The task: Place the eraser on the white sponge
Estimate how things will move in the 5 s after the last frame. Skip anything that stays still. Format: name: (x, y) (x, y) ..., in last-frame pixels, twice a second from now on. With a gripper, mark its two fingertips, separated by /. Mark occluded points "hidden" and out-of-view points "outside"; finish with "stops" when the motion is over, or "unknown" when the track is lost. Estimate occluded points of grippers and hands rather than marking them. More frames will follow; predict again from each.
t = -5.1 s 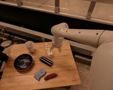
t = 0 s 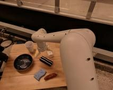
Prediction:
robot gripper: (35, 57)/(49, 51) (34, 58)/(49, 52) (34, 59)/(49, 52) (33, 59)/(48, 53) (33, 60)/(48, 53) (33, 60)/(48, 53) (32, 61)/(47, 54) (32, 61)/(47, 54) (32, 62)/(47, 55) (34, 62)/(47, 55) (35, 63)/(48, 56)

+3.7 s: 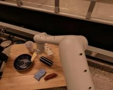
robot gripper: (32, 61)/(47, 54) (33, 62)/(47, 55) (34, 62)/(48, 55) (35, 62)/(48, 56) (35, 62)/(47, 56) (35, 62)/(47, 56) (36, 62)/(46, 57) (36, 61)/(46, 57) (36, 61)/(45, 57) (37, 61)/(45, 57) (37, 61)/(44, 57)

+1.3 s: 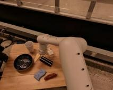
robot gripper: (35, 63)/(48, 56) (35, 62)/(48, 56) (35, 62)/(47, 56) (36, 62)/(47, 56) (36, 62)/(46, 57) (36, 61)/(46, 57) (36, 61)/(45, 57) (37, 61)/(45, 57) (37, 61)/(44, 58) (37, 60)/(44, 58) (38, 60)/(43, 58)

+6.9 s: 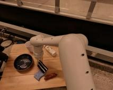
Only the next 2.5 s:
black eraser with white stripes: (43, 66) (43, 67) (42, 68) (41, 68) stops
robot gripper: (37, 64)/(42, 62) (36, 64)/(42, 62) (35, 66)/(41, 63) (35, 67)/(40, 64) (34, 67)/(40, 65) (34, 68)/(40, 65)

